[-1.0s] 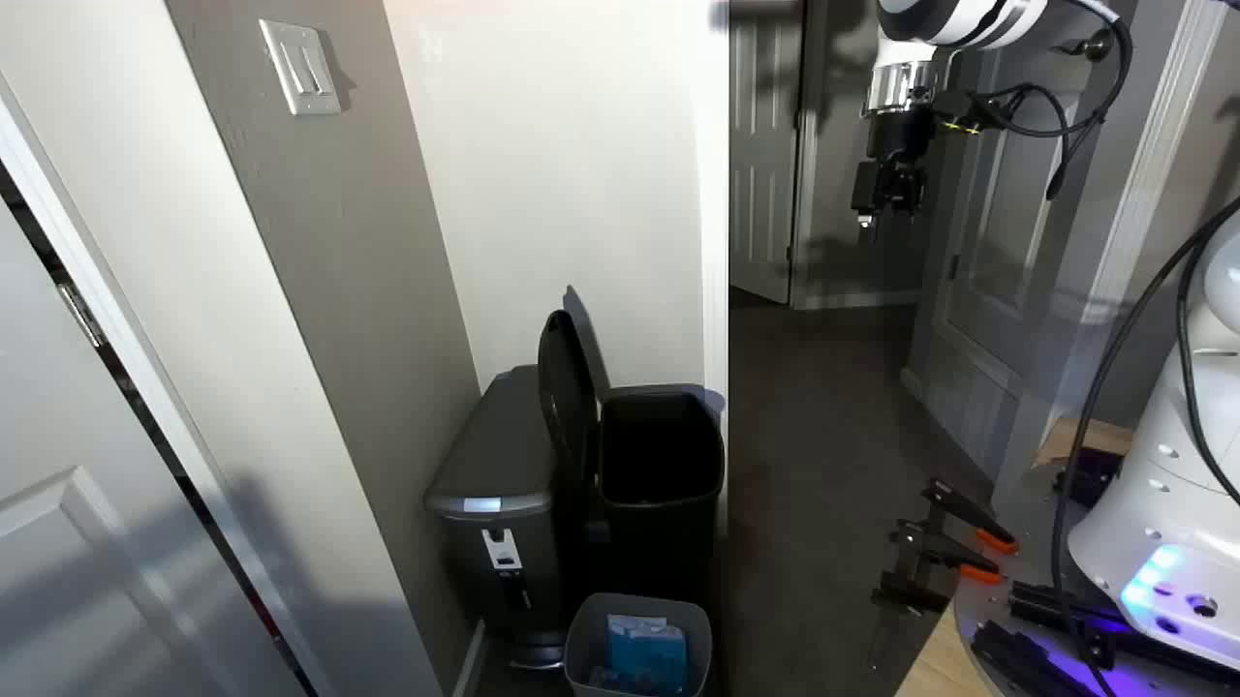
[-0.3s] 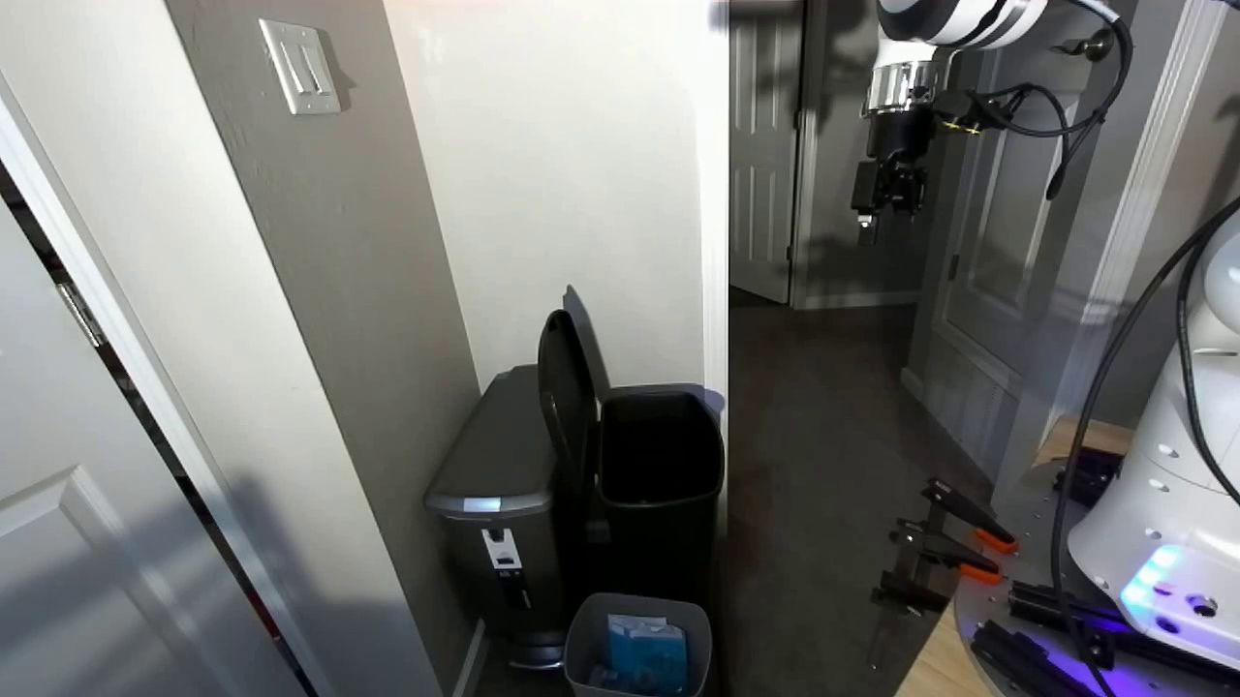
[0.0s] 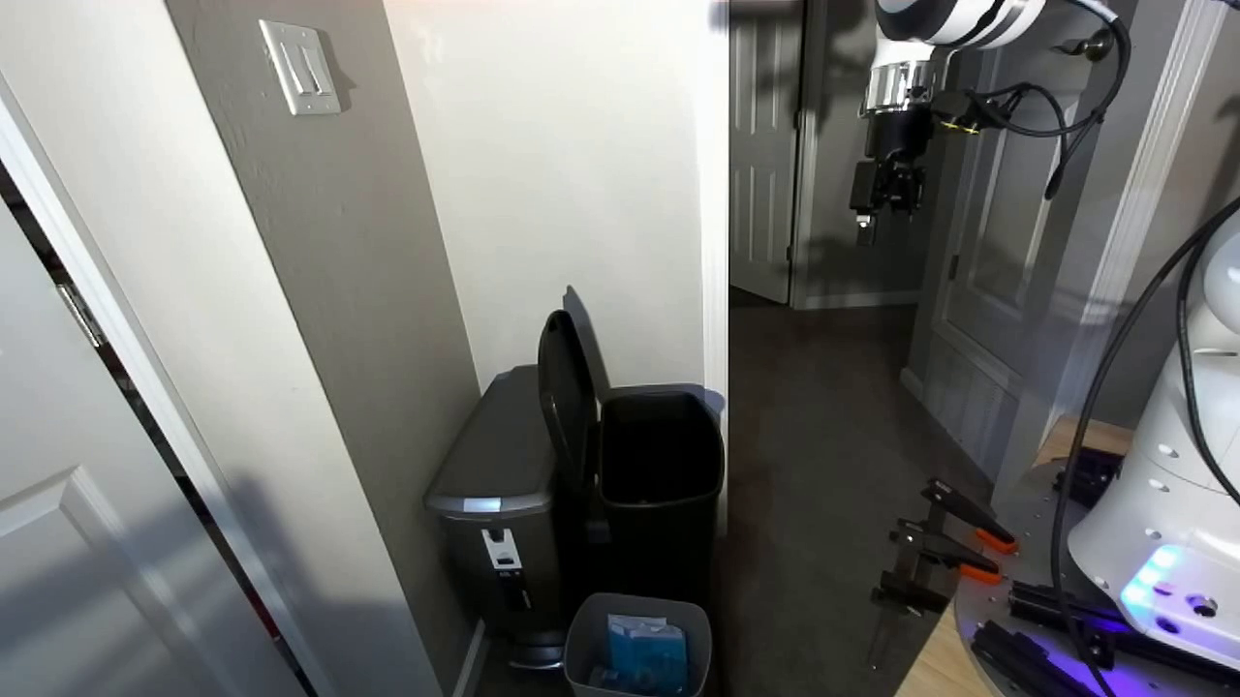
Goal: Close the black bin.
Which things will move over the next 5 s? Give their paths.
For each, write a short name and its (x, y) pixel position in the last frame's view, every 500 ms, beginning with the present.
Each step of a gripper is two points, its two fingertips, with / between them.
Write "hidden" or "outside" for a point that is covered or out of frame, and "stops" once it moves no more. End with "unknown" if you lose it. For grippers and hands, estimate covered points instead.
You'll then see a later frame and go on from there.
gripper: (898, 243)/(867, 246) (827, 238)/(803, 248) (729, 245)/(709, 259) (666, 236)/(648, 251) (643, 236)/(628, 251) (643, 236)/(627, 251) (607, 237)/(591, 254) (567, 249)/(552, 269) (558, 258)/(547, 278) (561, 273)/(554, 293) (561, 273)/(554, 292)

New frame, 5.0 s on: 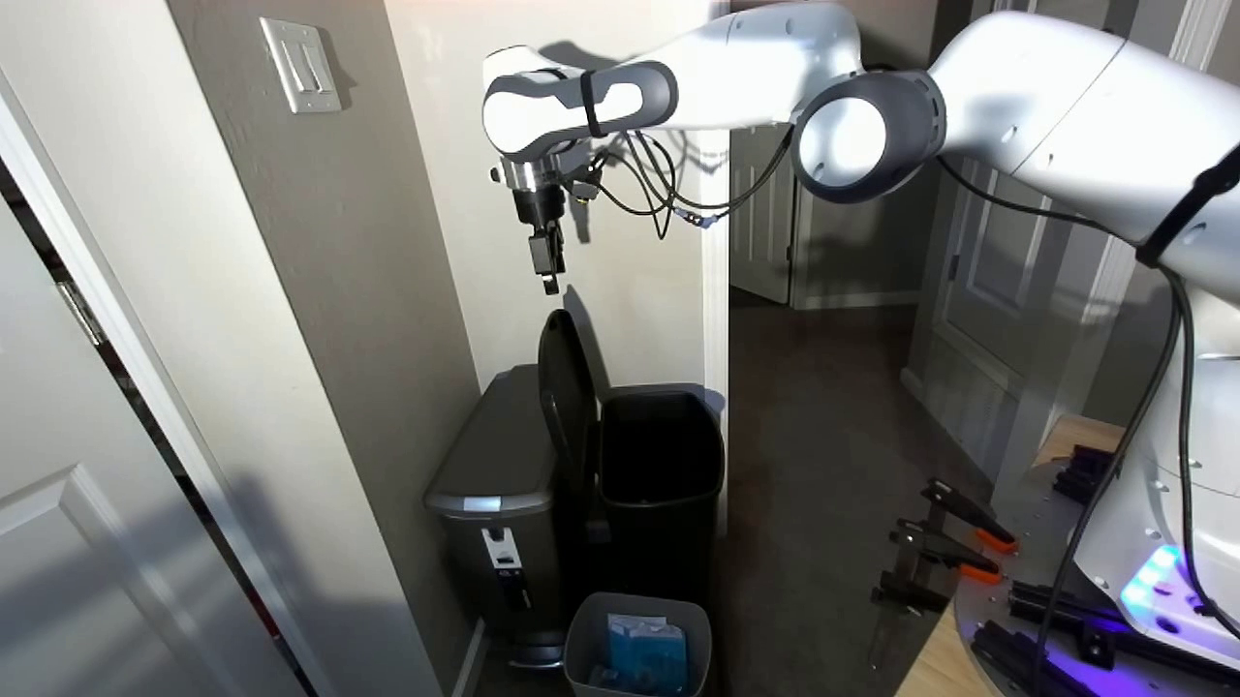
black bin lid: (568, 403) (568, 403) (568, 403) (568, 403) (568, 403) (568, 403) (568, 403) (570, 402) (583, 399) (604, 396) (640, 425)
gripper: (561, 273)/(554, 292) (561, 273)/(554, 292) (557, 277)/(549, 297) (547, 302)/(526, 324) (547, 303)/(516, 324) (553, 319)/(519, 339) (569, 325)/(533, 342) (583, 317)/(547, 334) (606, 310)/(571, 331) (633, 311)/(600, 336) (657, 312)/(623, 339)

